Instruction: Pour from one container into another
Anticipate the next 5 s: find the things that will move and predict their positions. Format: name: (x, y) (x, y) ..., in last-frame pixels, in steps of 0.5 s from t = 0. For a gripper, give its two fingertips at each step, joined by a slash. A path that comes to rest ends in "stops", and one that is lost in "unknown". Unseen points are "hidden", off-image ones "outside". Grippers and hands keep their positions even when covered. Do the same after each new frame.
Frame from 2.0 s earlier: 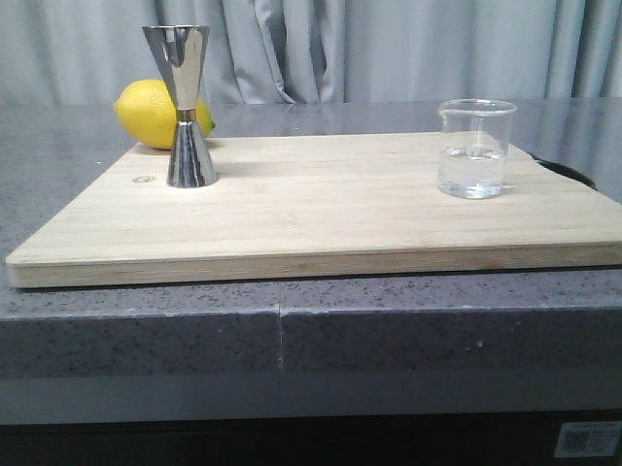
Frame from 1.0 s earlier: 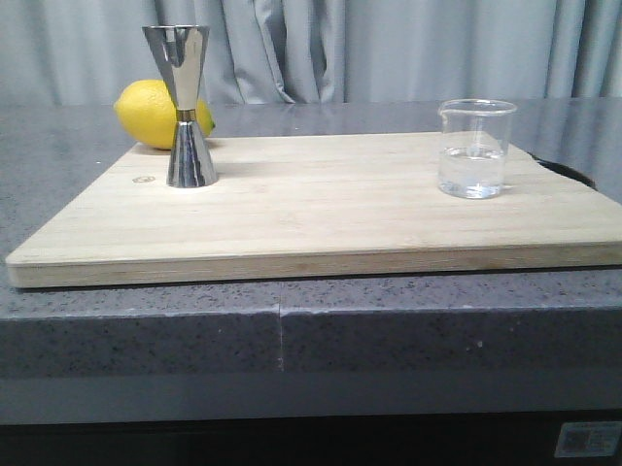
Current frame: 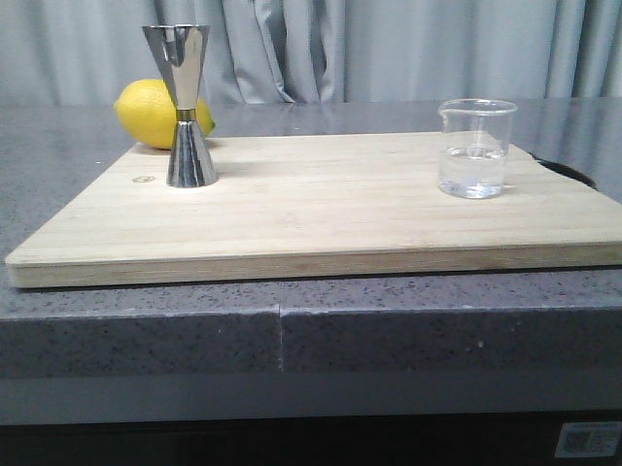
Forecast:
robot's left gripper: outside outside outside outside outside outside outside outside outside outside (132, 37)/(136, 31)

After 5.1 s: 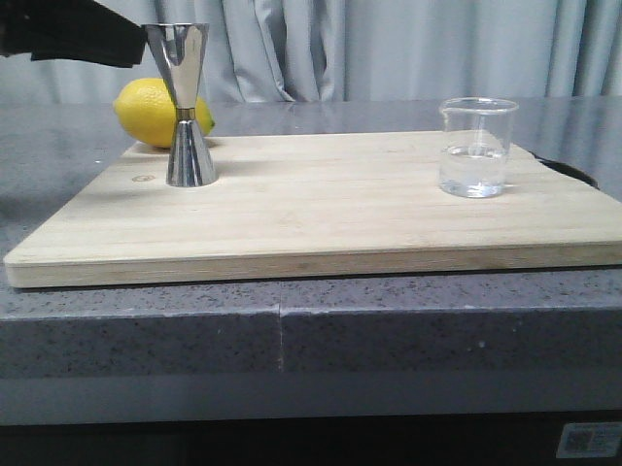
steel jigger: (184, 105) (184, 105) (184, 105) (184, 105) (183, 103) (189, 93) (203, 75) (218, 57) (224, 41) (256, 29) (259, 21)
robot's left gripper: (140, 52)/(144, 45) (173, 86)/(177, 84) (192, 114)/(199, 113) (216, 113)/(222, 112) (217, 111)/(221, 111) (218, 112)/(220, 112) (222, 86)/(224, 86) (259, 63)/(262, 62) (262, 47)/(266, 45) (291, 31)/(295, 29) (297, 23)/(302, 20)
robot's right gripper: outside outside outside outside outside outside outside outside (544, 128)/outside (505, 120)/(589, 109) (441, 141)/(516, 132)

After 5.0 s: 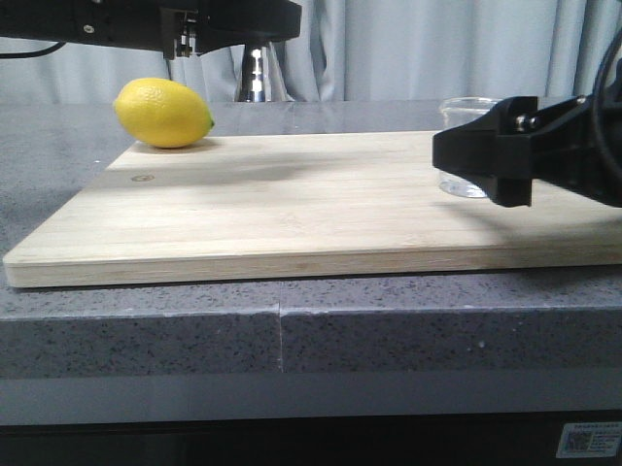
steel jigger: (259, 21) (259, 21) (259, 21) (259, 21) (259, 21) (260, 22) (265, 24) (278, 27) (286, 29) stops
small glass beaker: (475, 148) (475, 148) (475, 148) (475, 148) (477, 144) (467, 126) (447, 69) (433, 6) hidden hidden hidden
robot's left gripper: (297, 23)/(302, 20) (298, 23)/(303, 20) (298, 24)/(303, 21) (298, 24)/(303, 21) (298, 24)/(303, 21) (298, 24)/(303, 21) (309, 27)/(314, 24) (314, 27)/(318, 24) (326, 29)/(330, 27) stops
robot's right gripper: (441, 141)/(516, 132) (416, 135)/(488, 128) (416, 127)/(483, 121) (425, 136)/(471, 131) (427, 144)/(465, 139) (422, 135)/(459, 130) (392, 56)/(428, 45) outside outside outside outside

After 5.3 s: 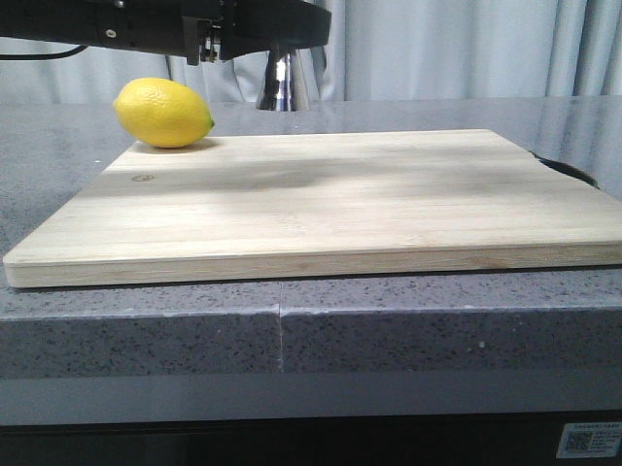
steel jigger: (285, 29) (285, 30) (289, 32) (295, 35) stops
robot's left gripper: (326, 29)/(330, 27) (326, 29)/(331, 27) (326, 31)/(331, 29) (337, 33)/(341, 31) stops

